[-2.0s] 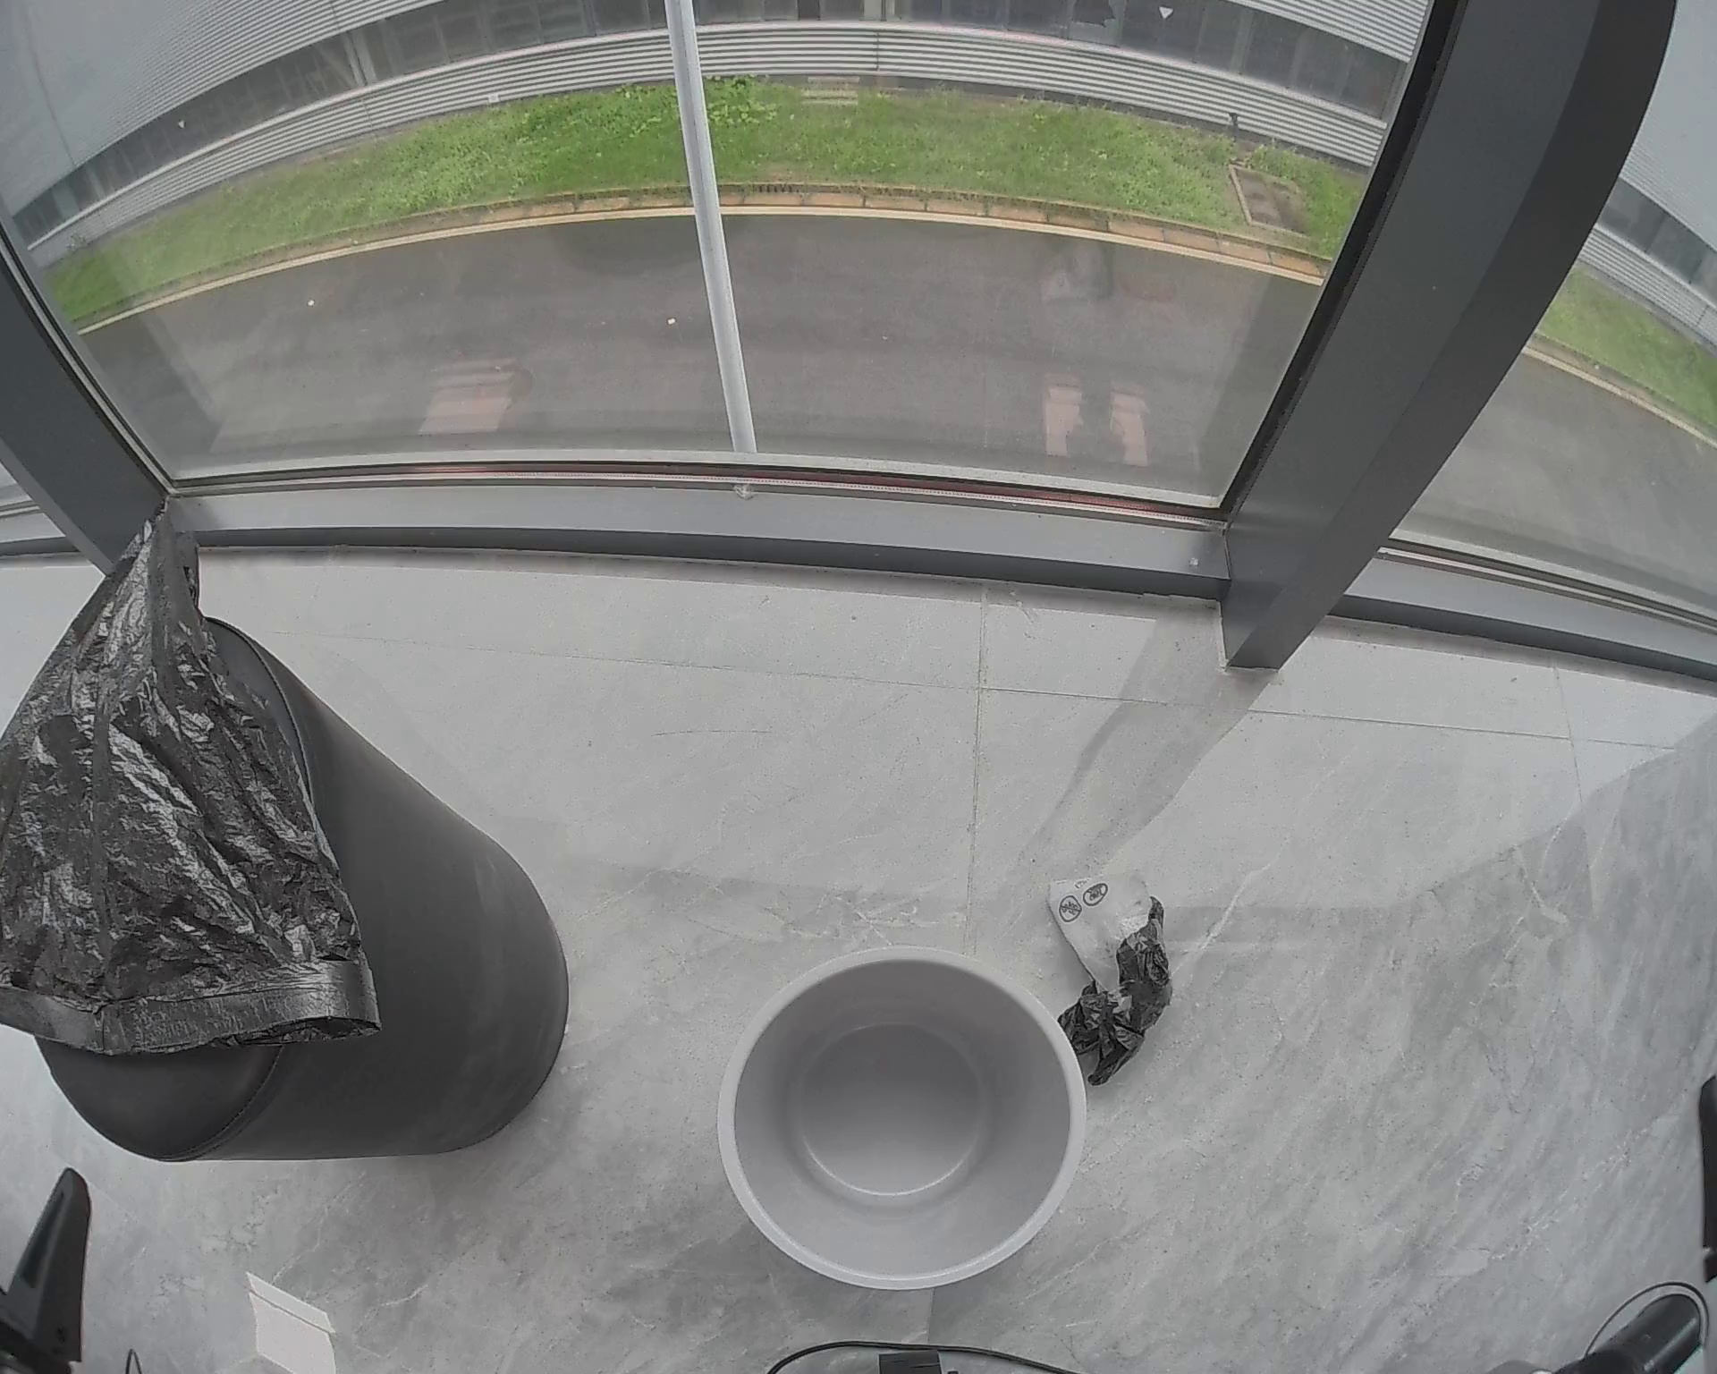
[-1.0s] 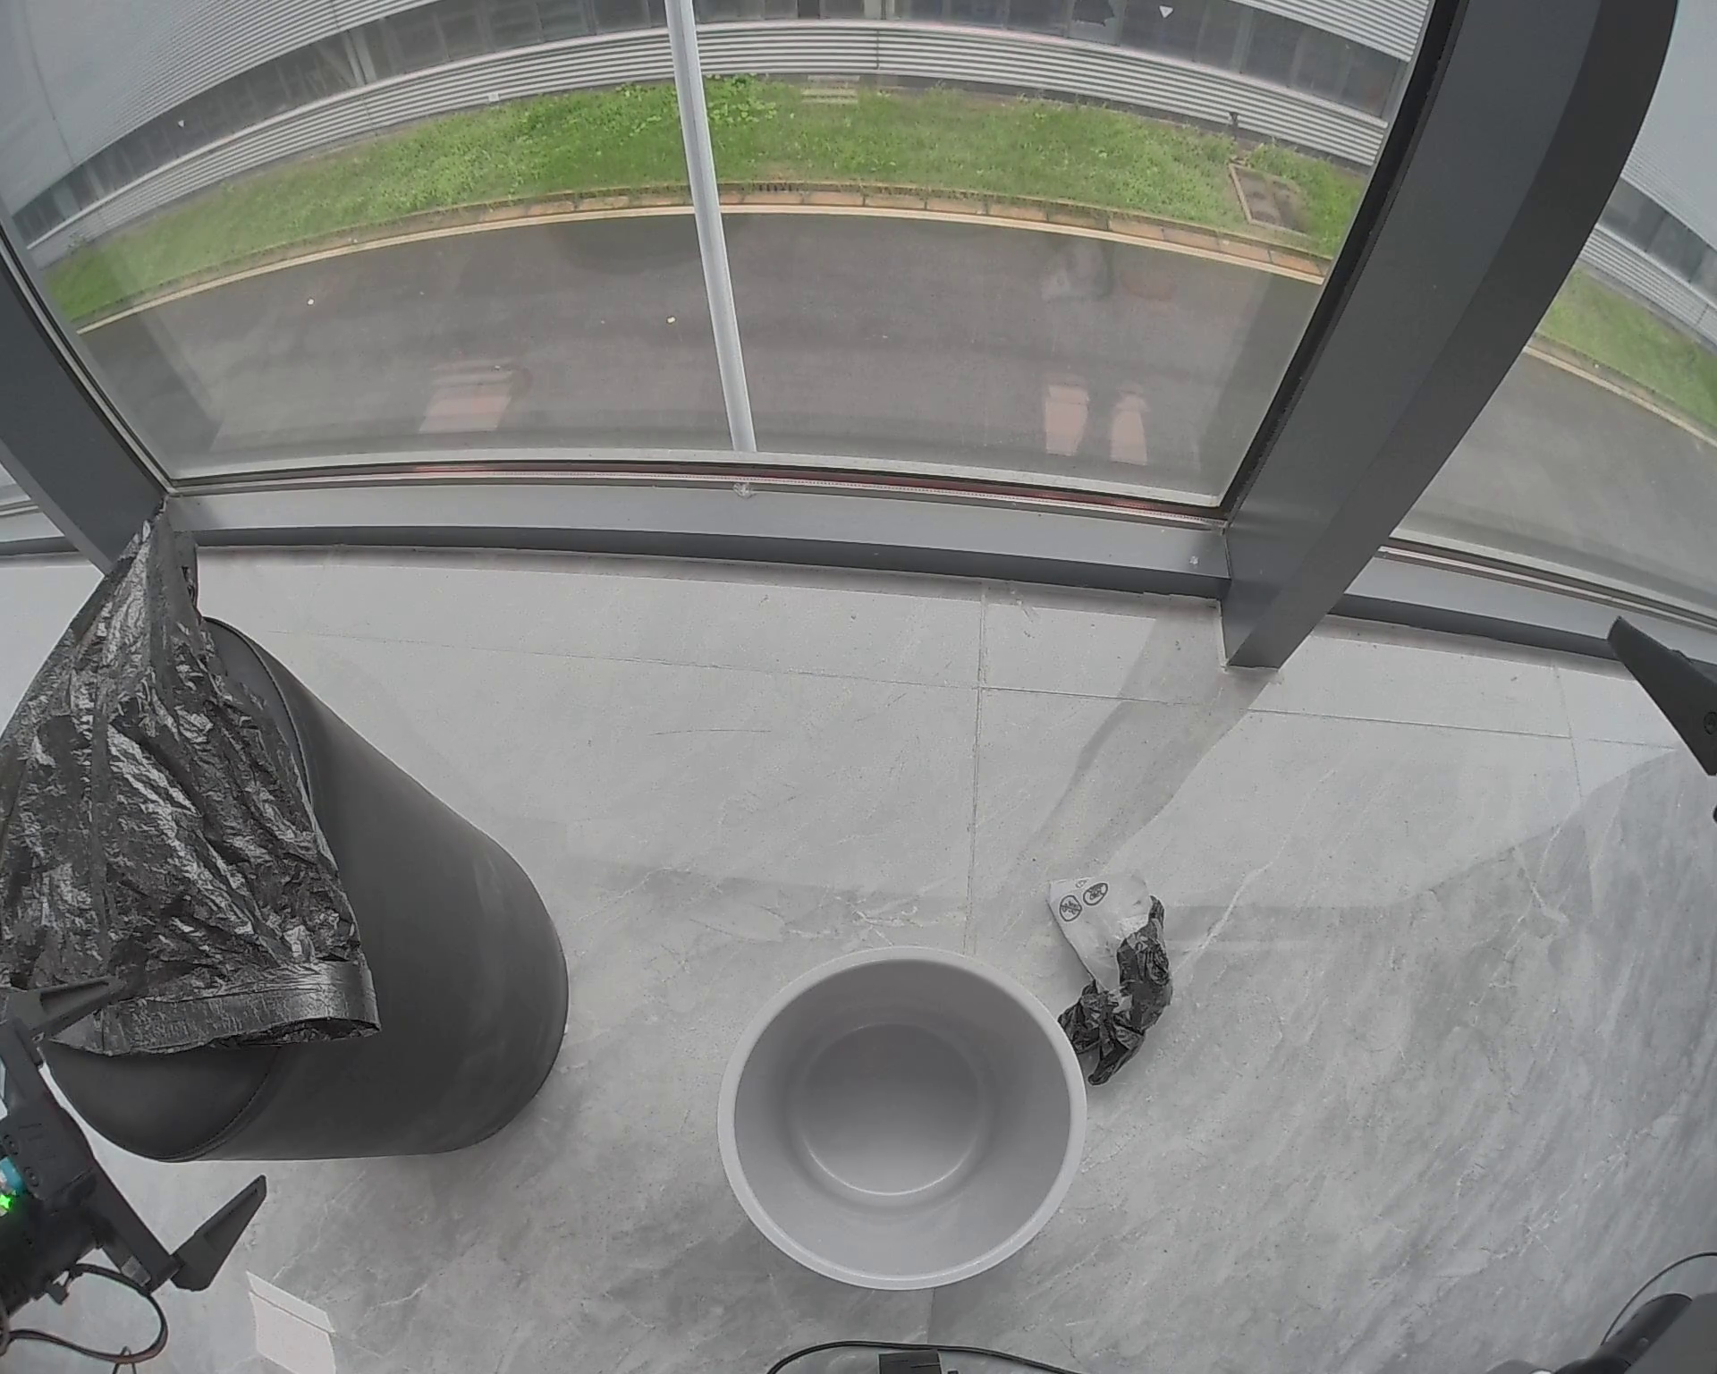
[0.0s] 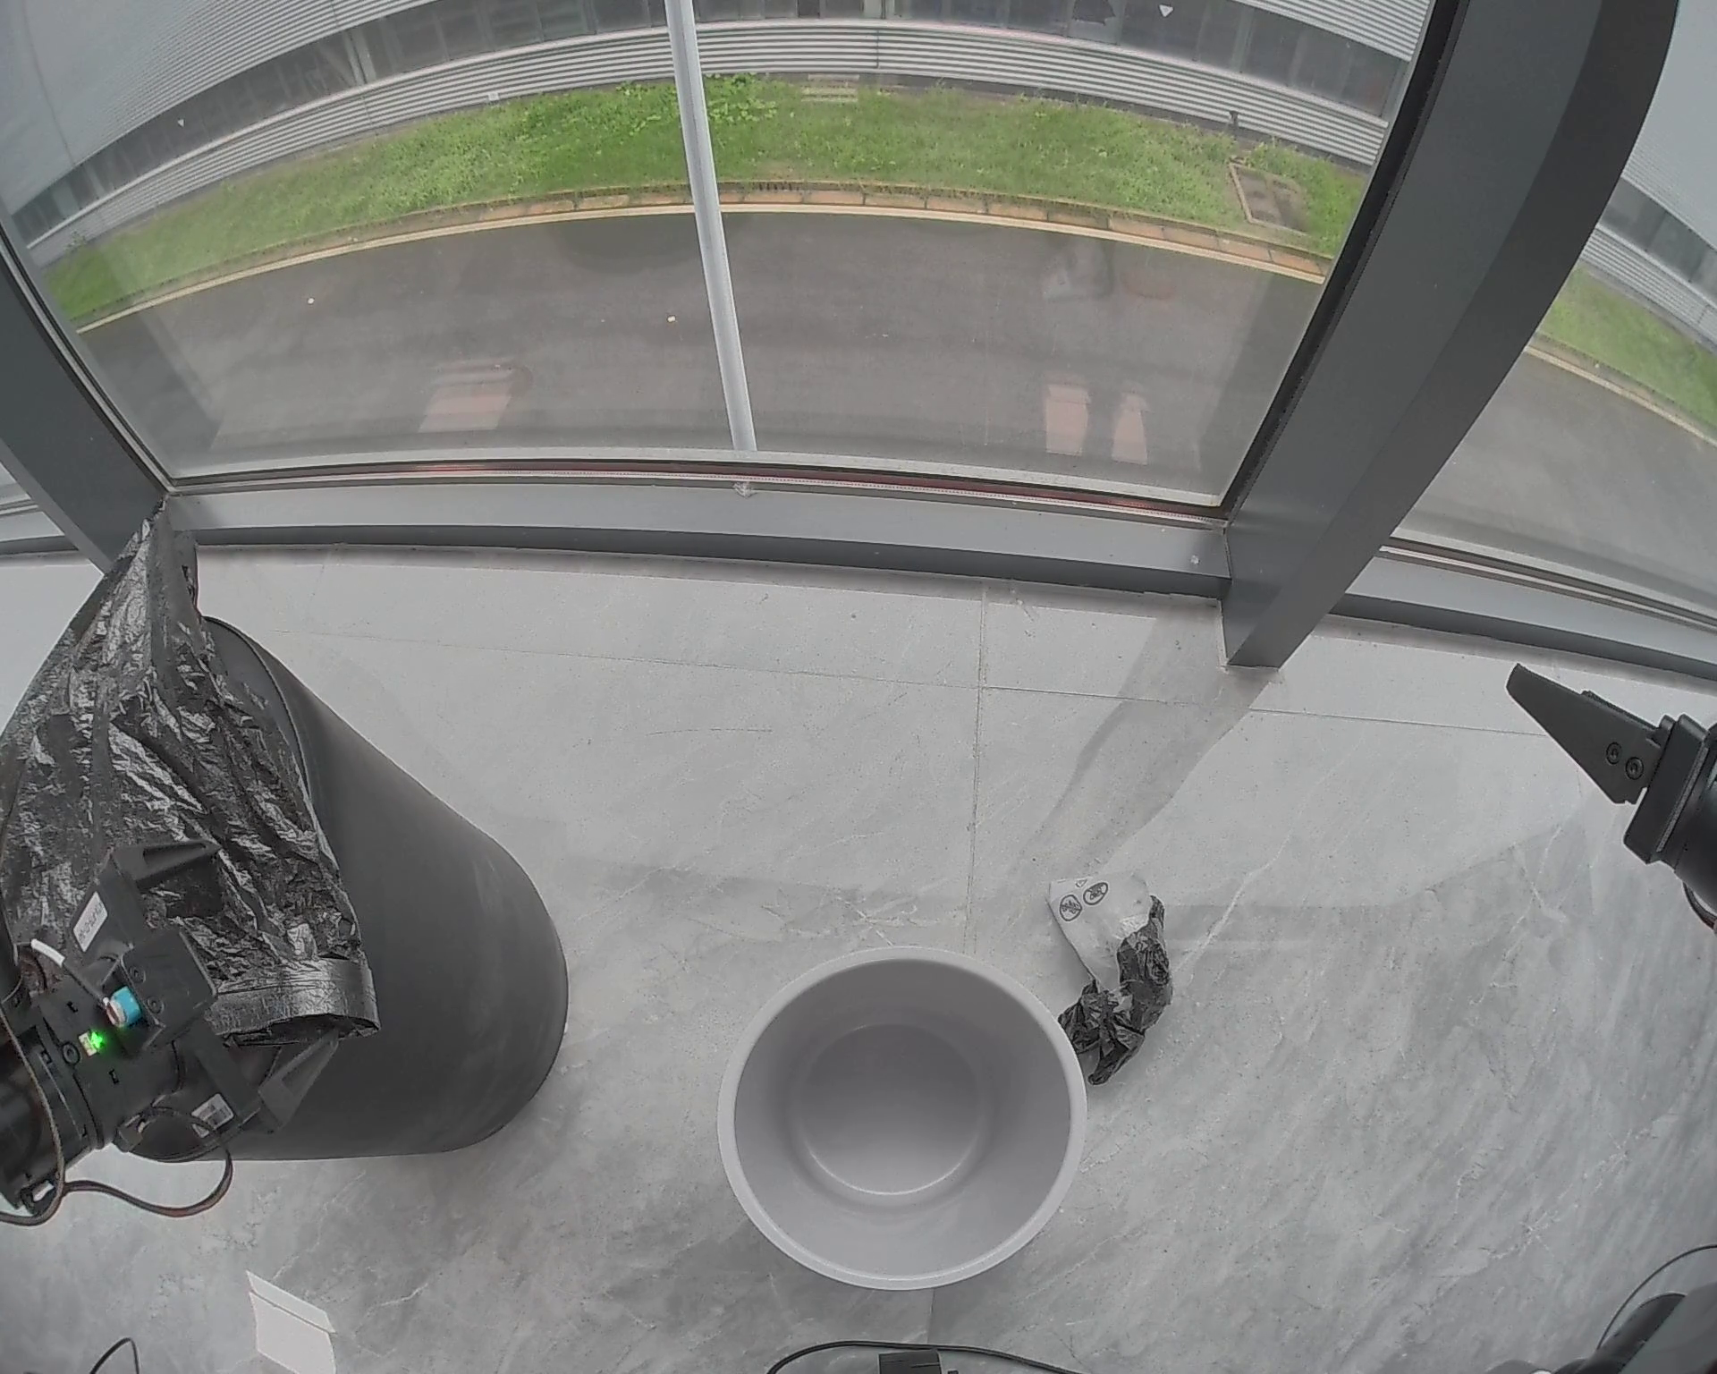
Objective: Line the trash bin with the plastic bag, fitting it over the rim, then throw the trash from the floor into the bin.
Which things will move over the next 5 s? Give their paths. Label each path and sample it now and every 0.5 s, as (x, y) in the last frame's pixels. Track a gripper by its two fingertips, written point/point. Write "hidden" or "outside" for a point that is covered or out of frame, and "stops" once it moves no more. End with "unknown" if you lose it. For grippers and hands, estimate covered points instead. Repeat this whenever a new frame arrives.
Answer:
black plastic bag: (166, 837) (170, 836) (172, 834) (171, 823) (169, 800) (212, 800) (196, 773) (380, 672) (565, 572) (666, 502) (697, 475)
robot's left gripper: (229, 866)/(337, 1042) (249, 858)/(357, 1028) (252, 829)/(362, 995) (294, 888)/(323, 930) (329, 869)/(335, 874) (325, 868)/(329, 871) (219, 644)/(217, 640) (304, 304)/(303, 292) (527, 208)/(529, 194) (692, 195)/(696, 180) (733, 174)/(737, 157)
robot's right gripper: (1523, 677)/(1586, 702) (1516, 683)/(1580, 708) (1515, 687)/(1580, 712) (1514, 689)/(1579, 713) (1508, 704)/(1571, 724) (1483, 744)/(1544, 752) (1263, 786)/(1341, 746) (905, 878)/(1065, 791) (791, 982)/(968, 878) (779, 1029)/(948, 933) (737, 957)/(906, 881)

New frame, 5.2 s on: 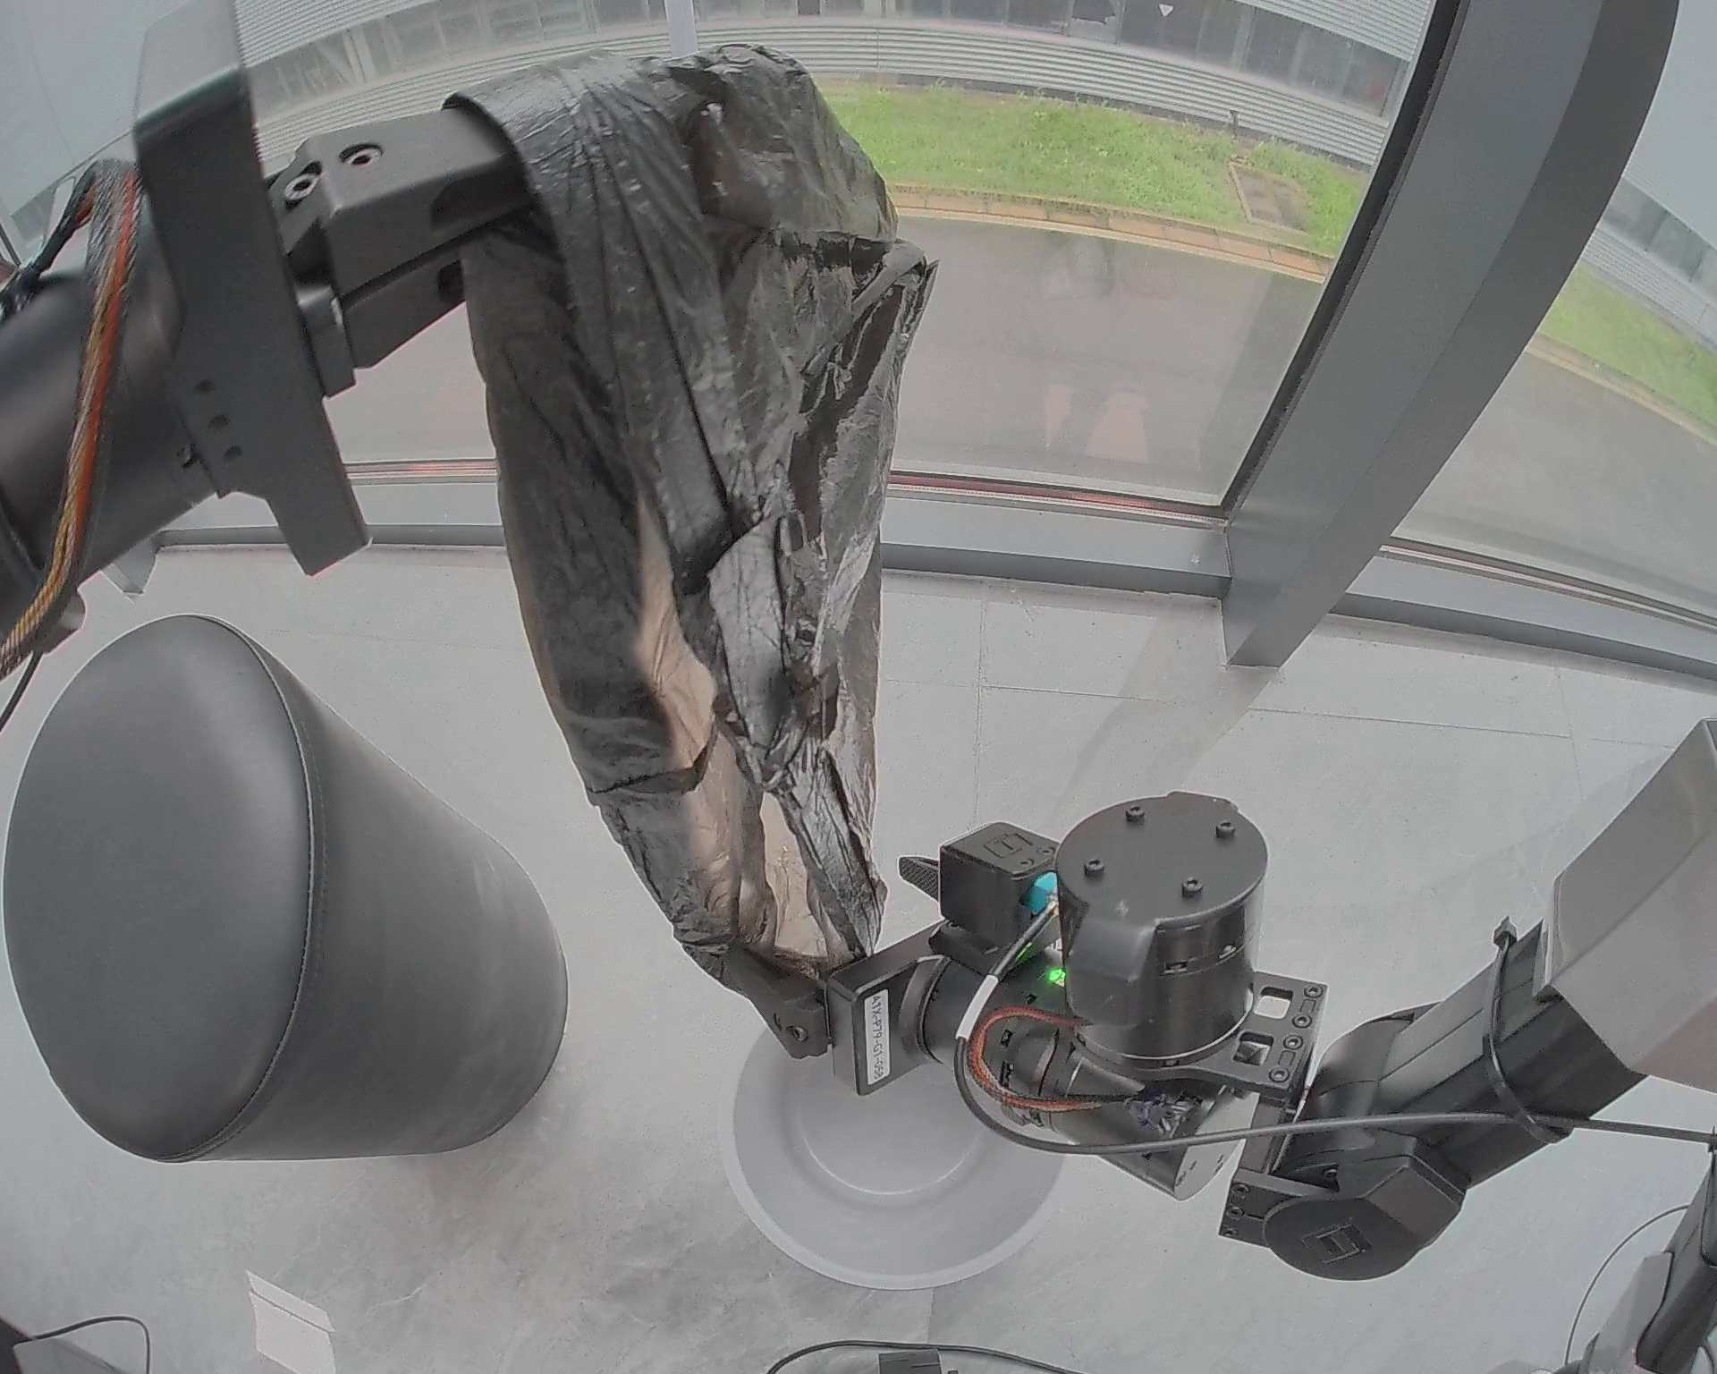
black plastic bag: (706, 470) (636, 456) (611, 484) (647, 533) (691, 648) (757, 823) (799, 968) (813, 1092) (816, 1184) (842, 1232) (875, 1248)
robot's left gripper: (712, 160)/(716, 143) (665, 158)/(668, 140) (651, 174)/(654, 156) (640, 201)/(642, 184) (617, 343)/(620, 330) (611, 613)/(615, 604) (607, 837)/(611, 832) (574, 988)/(579, 985) (549, 1126)/(554, 1125) (581, 1251)/(584, 1251) (643, 1282)/(648, 1281)
robot's right gripper: (734, 940)/(903, 869) (739, 862)/(914, 805) (750, 868)/(913, 813) (837, 866)/(844, 863) (885, 915)/(892, 911) (969, 1021)/(976, 1017) (997, 1119)/(1003, 1114) (1018, 1229)/(1022, 1224) (1050, 1311)/(1053, 1306) outside (1098, 1353)/(1101, 1349)

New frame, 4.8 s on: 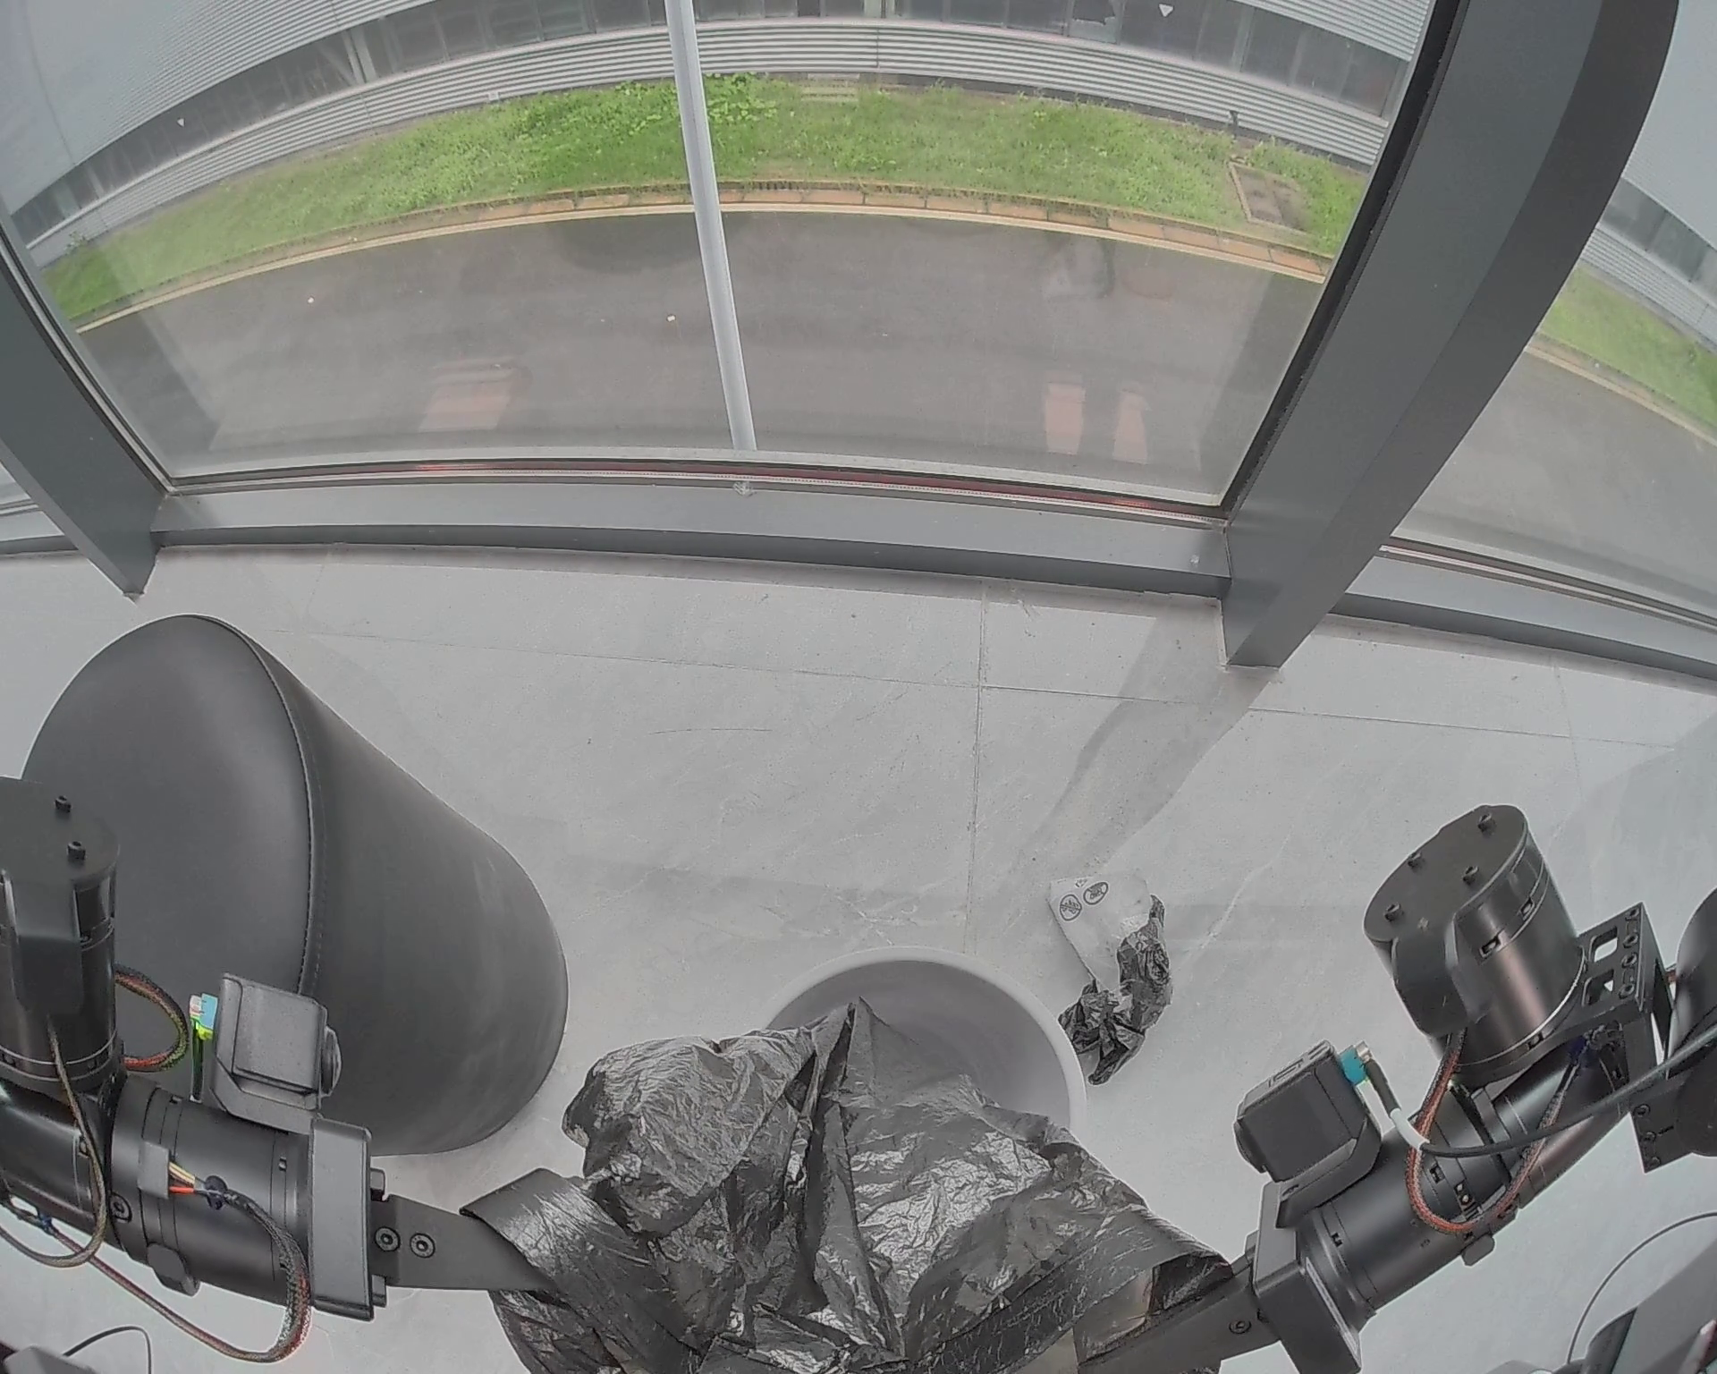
black plastic bag: (858, 1248) (899, 1248) (899, 1234) (901, 1205) (901, 1182) (901, 1159) (885, 1151) (885, 1150) (895, 1162) (898, 1174) (901, 1186)
robot's left gripper: (614, 1280)/(618, 1279) (683, 1281)/(688, 1280) (711, 1273)/(716, 1272) (758, 1232)/(764, 1231) (756, 1181)/(761, 1179) (759, 1130)/(764, 1128) (724, 1089)/(729, 1086) (736, 1085)/(740, 1082) (737, 1135)/(741, 1132) (737, 1168)/(741, 1165) (730, 1204)/(735, 1203)
robot's right gripper: outside/(1094, 1372) (1111, 1347)/(1114, 1344) (1076, 1318)/(1079, 1315) (1057, 1238)/(1060, 1236) (1039, 1209)/(1043, 1208) (1031, 1145)/(1034, 1144) (1012, 1134)/(1015, 1133) (1016, 1144)/(1020, 1143) (1043, 1166)/(1046, 1165) (1069, 1191)/(1073, 1189) (1073, 1203)/(1077, 1201)

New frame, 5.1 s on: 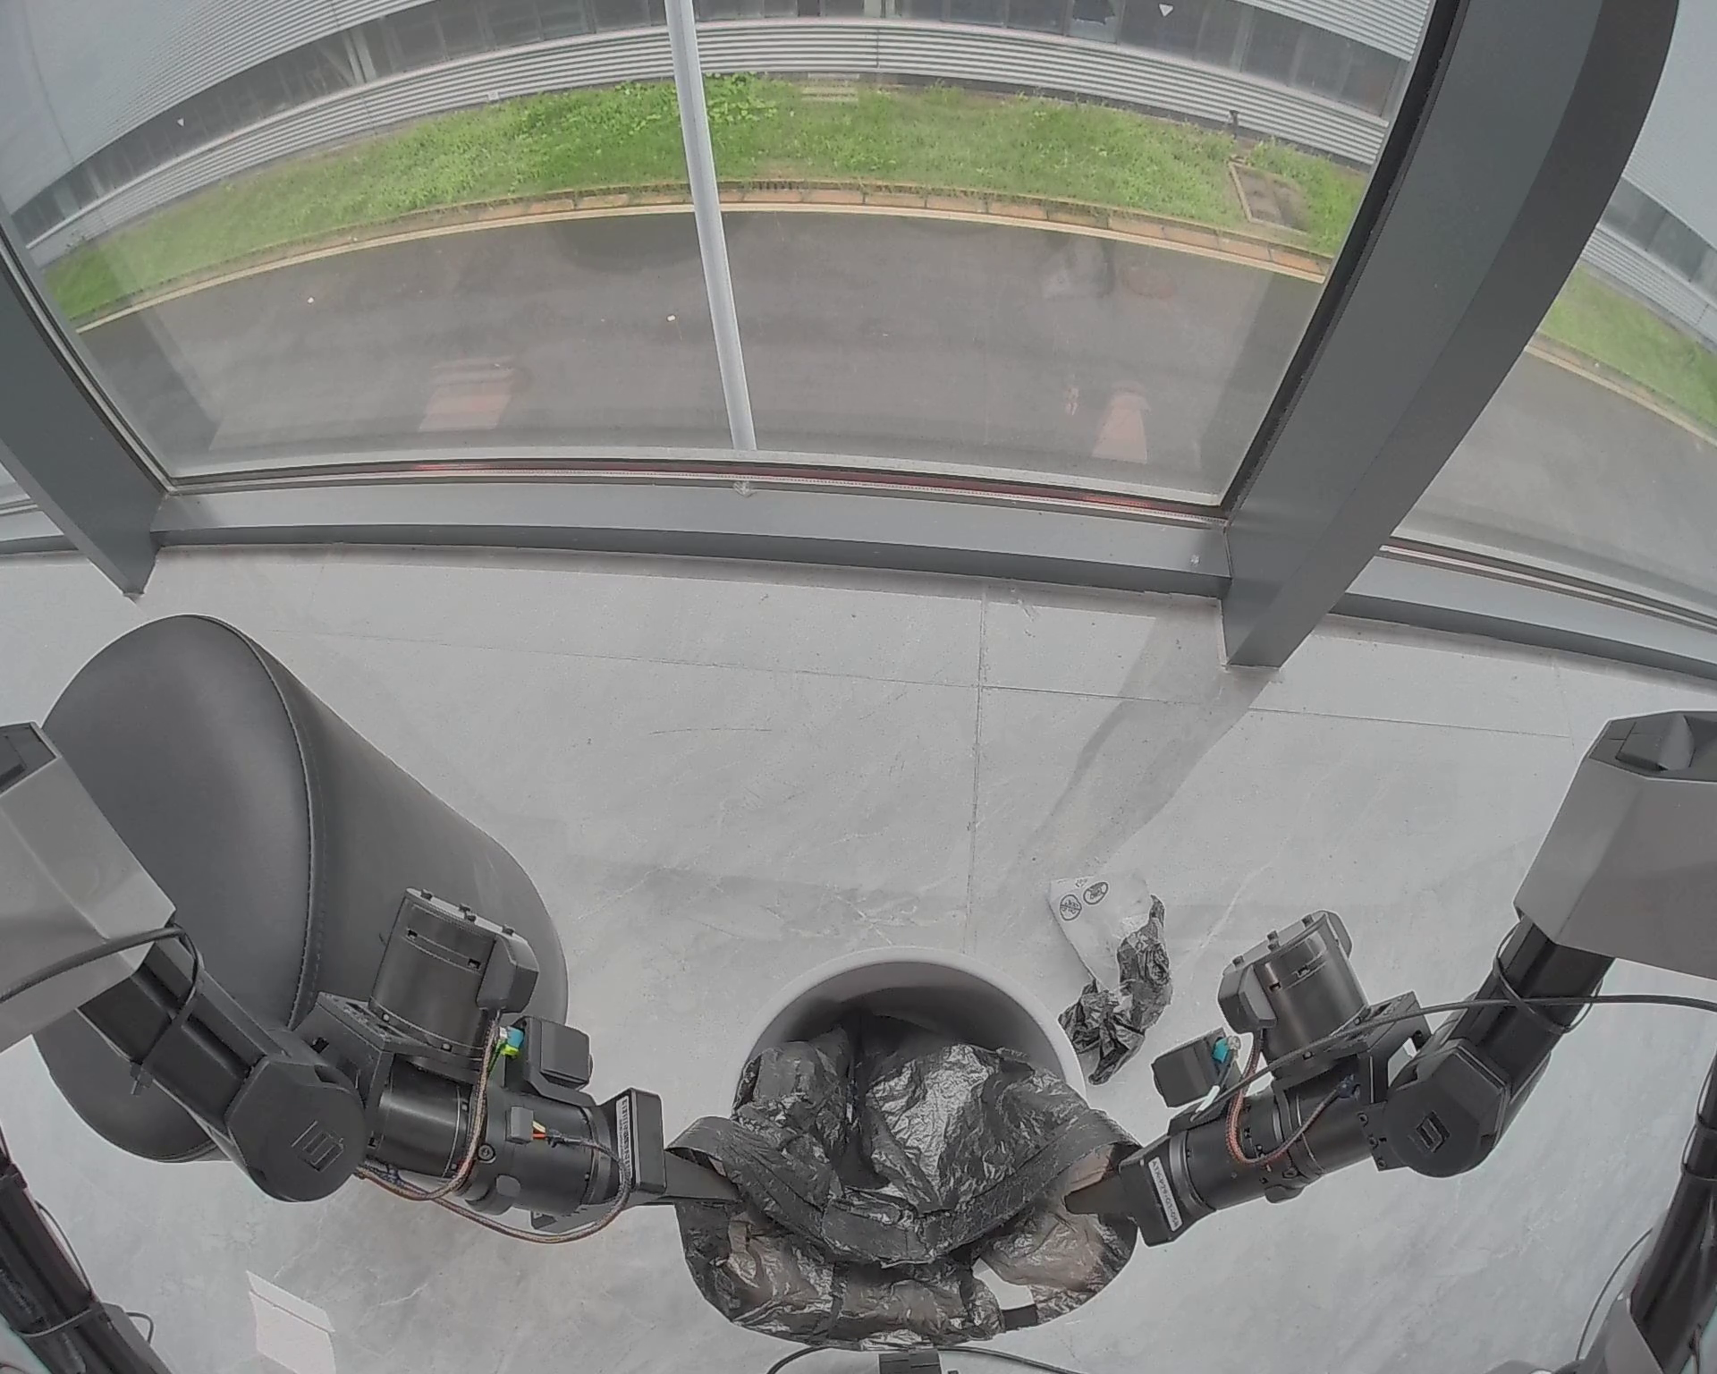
black plastic bag: (901, 1189) (891, 1179) (880, 1170) (867, 1154) (864, 1154) (864, 1154) (864, 1154) (893, 1154) (903, 1144) (907, 1127) (901, 1114)
robot's left gripper: (732, 1202)/(737, 1200) (733, 1199)/(738, 1197) (738, 1174)/(743, 1172) (751, 1101)/(755, 1099) (751, 1095)/(756, 1093) (751, 1098)/(756, 1096) (752, 1105)/(756, 1103) (754, 1127)/(758, 1125) (752, 1133)/(757, 1131) (754, 1103)/(759, 1101) (732, 1067)/(736, 1064)
robot's right gripper: (1074, 1204)/(1077, 1202) (1032, 1237)/(1119, 1180) (1041, 1183)/(1143, 1117) (916, 1204)/(1025, 1099) (887, 1227)/(989, 1121) (889, 1212)/(992, 1110) (941, 1154)/(945, 1150) (1000, 1082)/(1004, 1078) (1019, 1035)/(1024, 1031) (1032, 989)/(1037, 985) (1033, 963)/(1038, 959)

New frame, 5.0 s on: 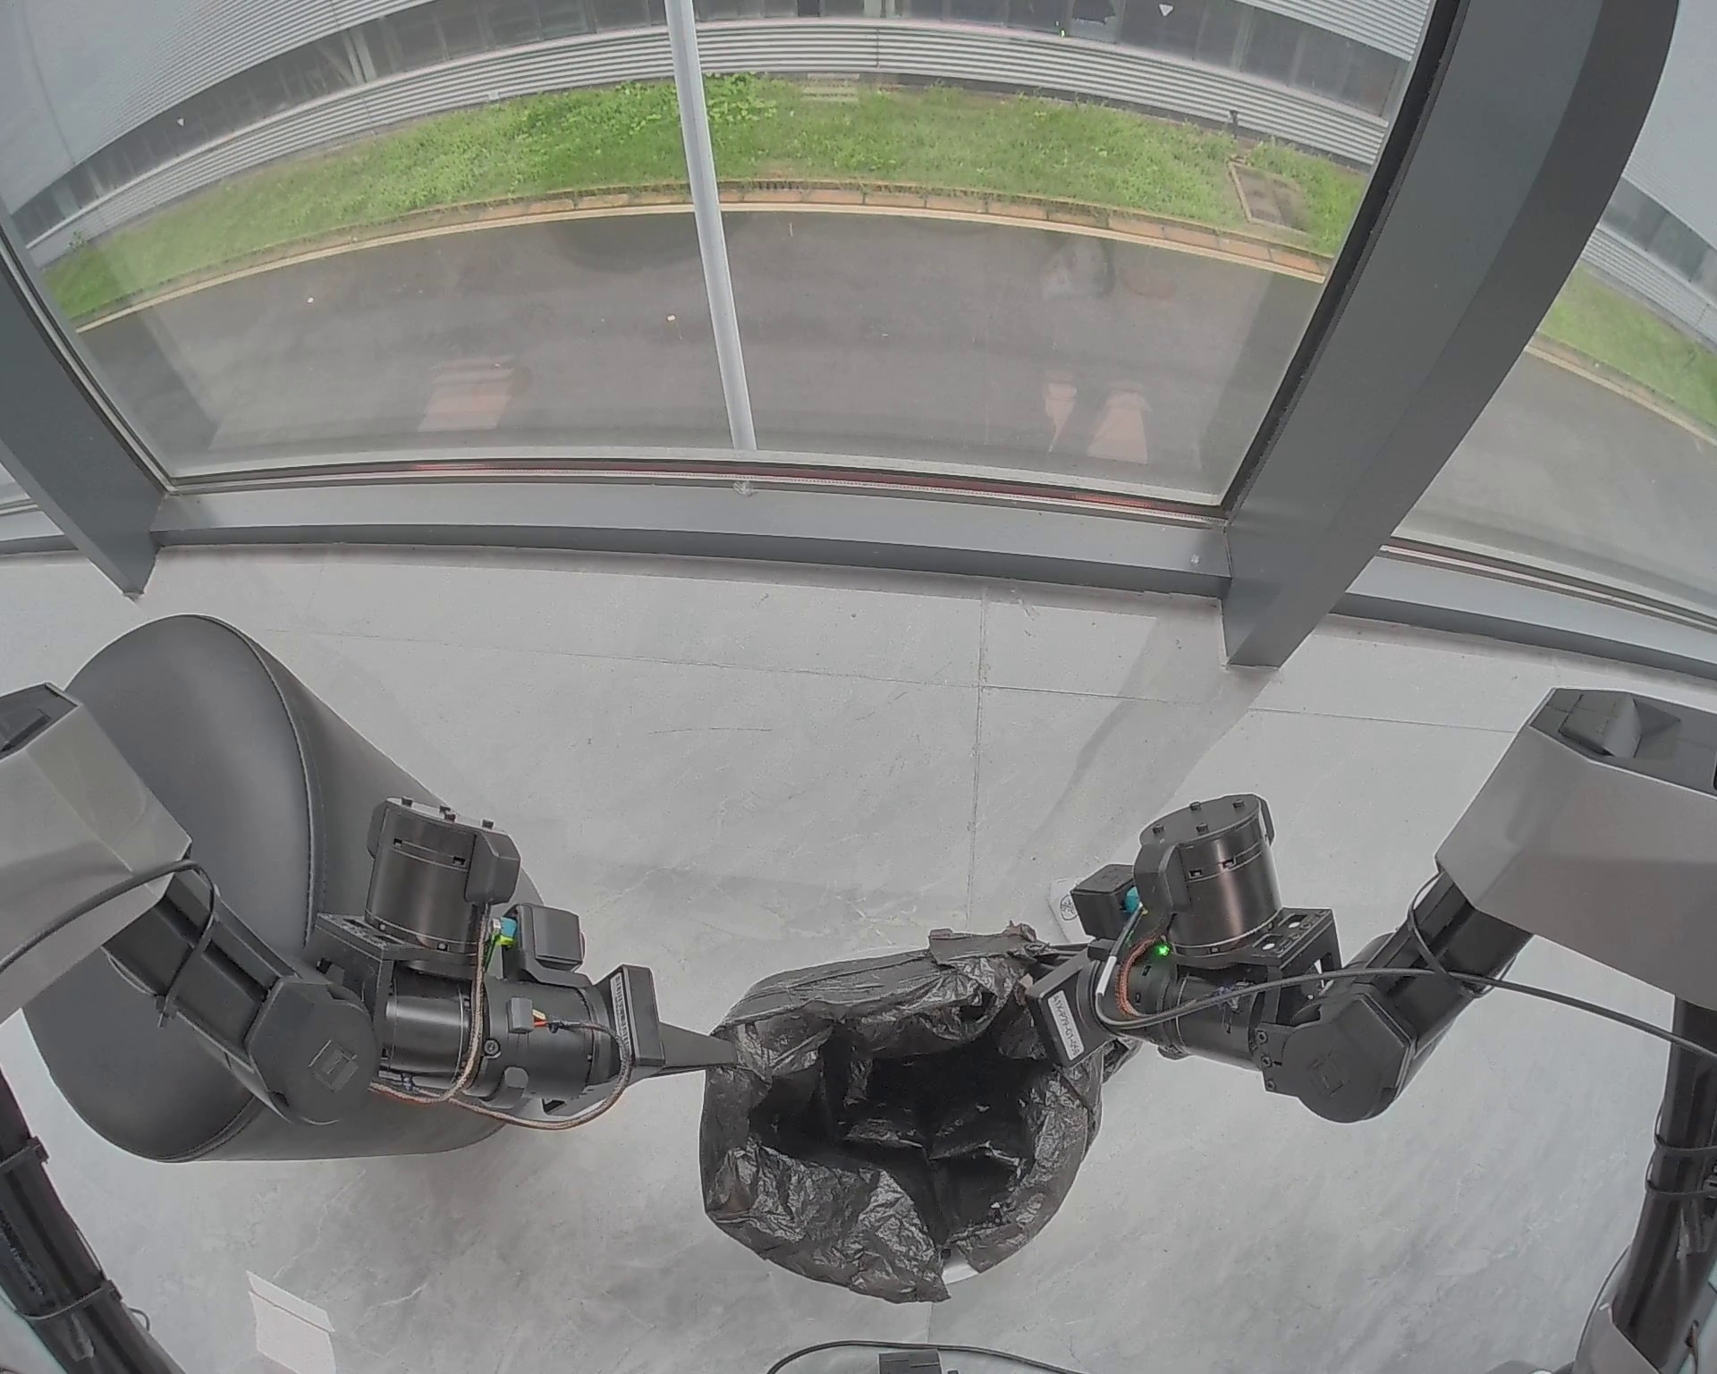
robot's left gripper: (732, 1067)/(736, 1064) (711, 1058)/(715, 1056) (715, 1050)/(719, 1048) (721, 1056)/(725, 1054) (711, 1057)/(739, 1047) (683, 1068)/(776, 1036) (682, 1072)/(774, 1039) (674, 1068)/(767, 1037) (603, 1001)/(712, 981) (576, 981)/(688, 963) (582, 1000)/(693, 982)
robot's right gripper: (1033, 963)/(1038, 959) (1014, 934)/(1019, 931) (1006, 915)/(1011, 912) (1013, 912)/(1018, 910) (1014, 918)/(1019, 915) (1012, 910)/(1017, 907) (956, 936)/(1069, 875) (925, 955)/(1042, 888) (924, 982)/(1049, 930) (1032, 831)/(1149, 829) (1063, 800)/(1165, 816)

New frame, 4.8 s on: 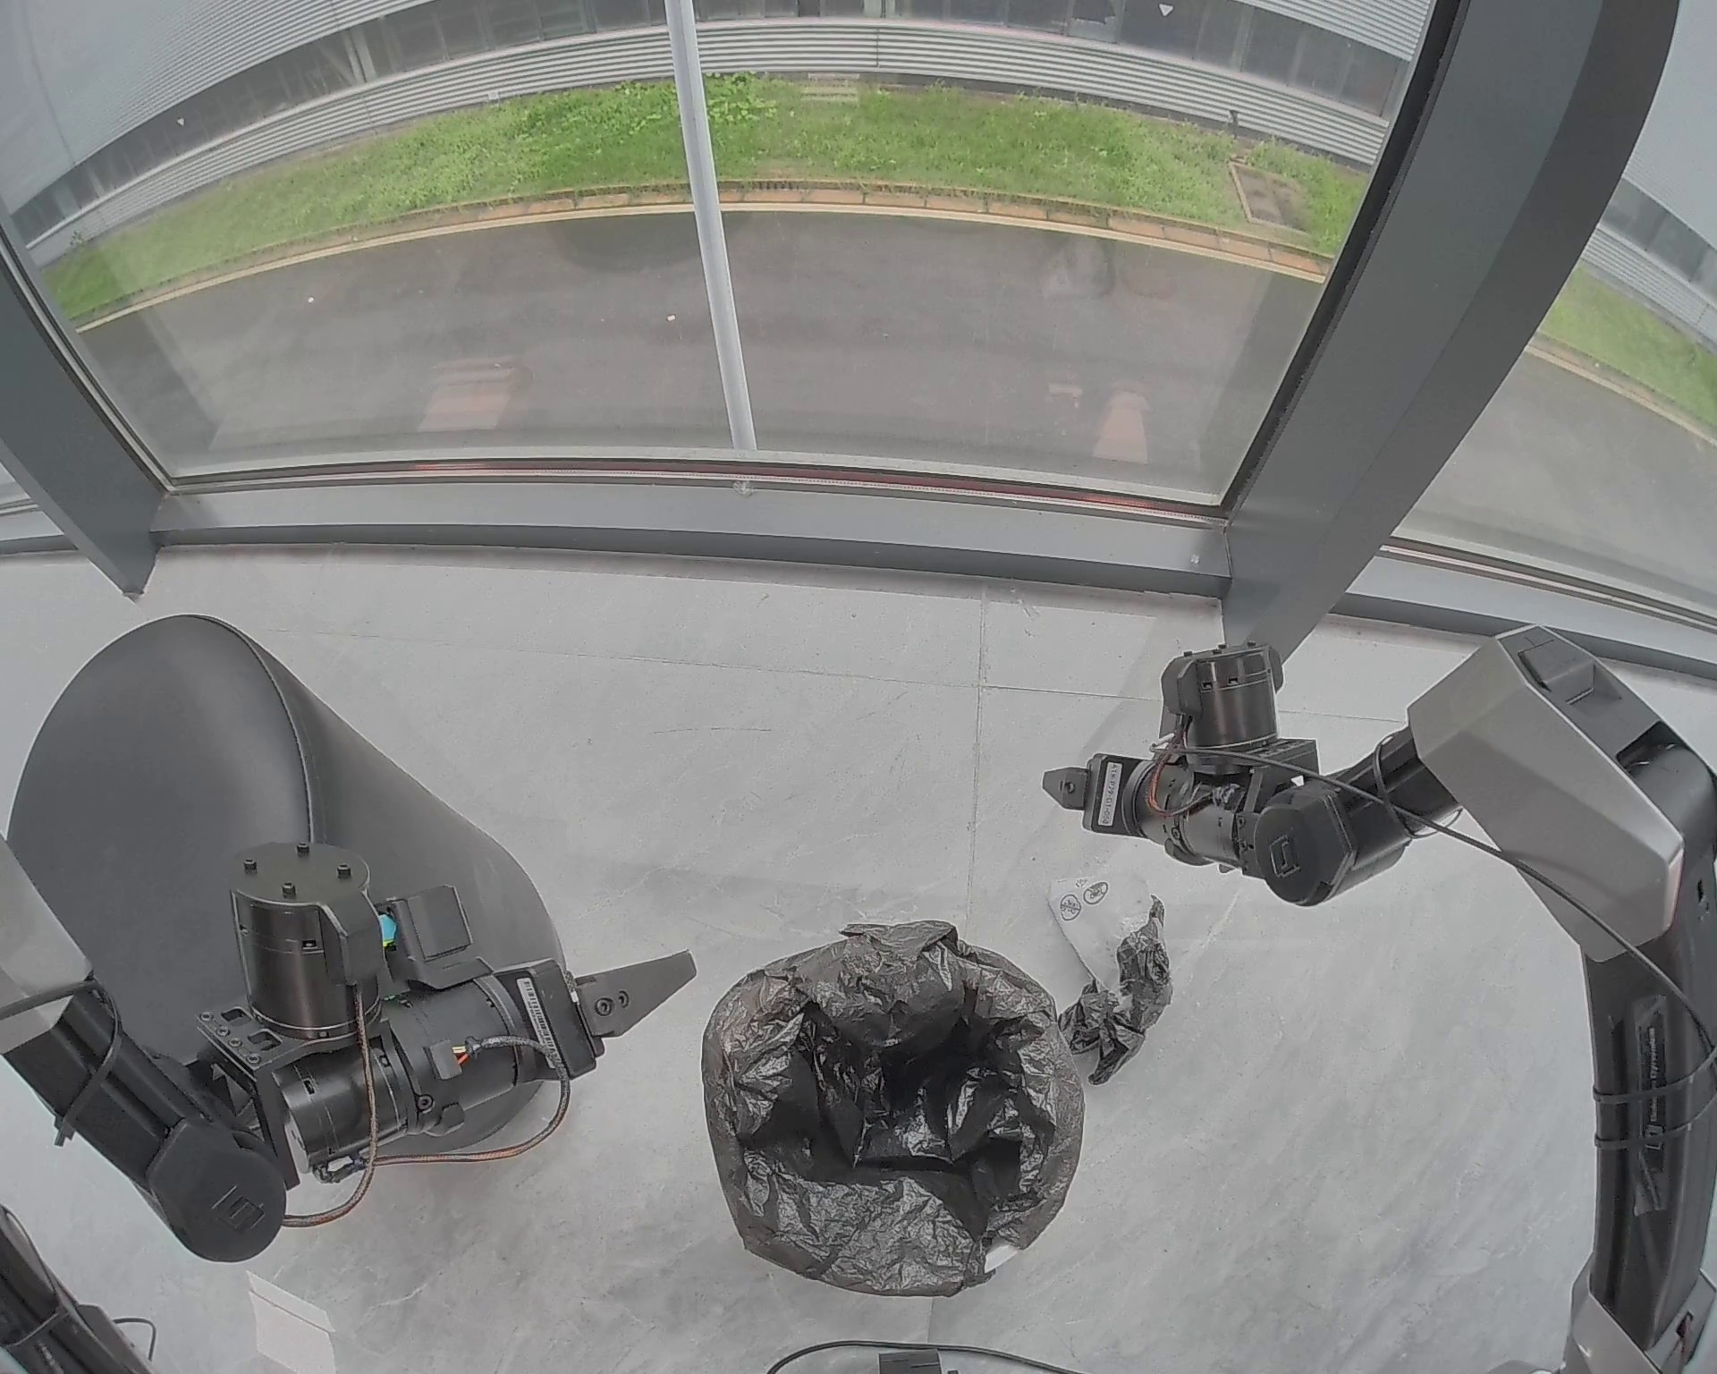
robot's left gripper: (580, 993)/(691, 975) (585, 1008)/(696, 990) (607, 1021)/(718, 1007) (774, 950)/(896, 950) (890, 1018)/(1012, 1027) (874, 1027)/(989, 1033) (864, 1026)/(983, 1029) (873, 1048)/(998, 1047) (841, 1030)/(959, 1027) (840, 1040)/(957, 1038) (840, 1045)/(956, 1043)
robot's right gripper: (1053, 781)/(1159, 795) (1060, 825)/(1159, 839) (1064, 836)/(1160, 853) (1078, 828)/(1174, 847) (1082, 804)/(1178, 826) (1088, 801)/(1184, 823) (1089, 811)/(1184, 832) (1089, 833)/(1186, 852) (1067, 865)/(1164, 878) (1065, 888)/(1162, 896) (1072, 902)/(1168, 908)

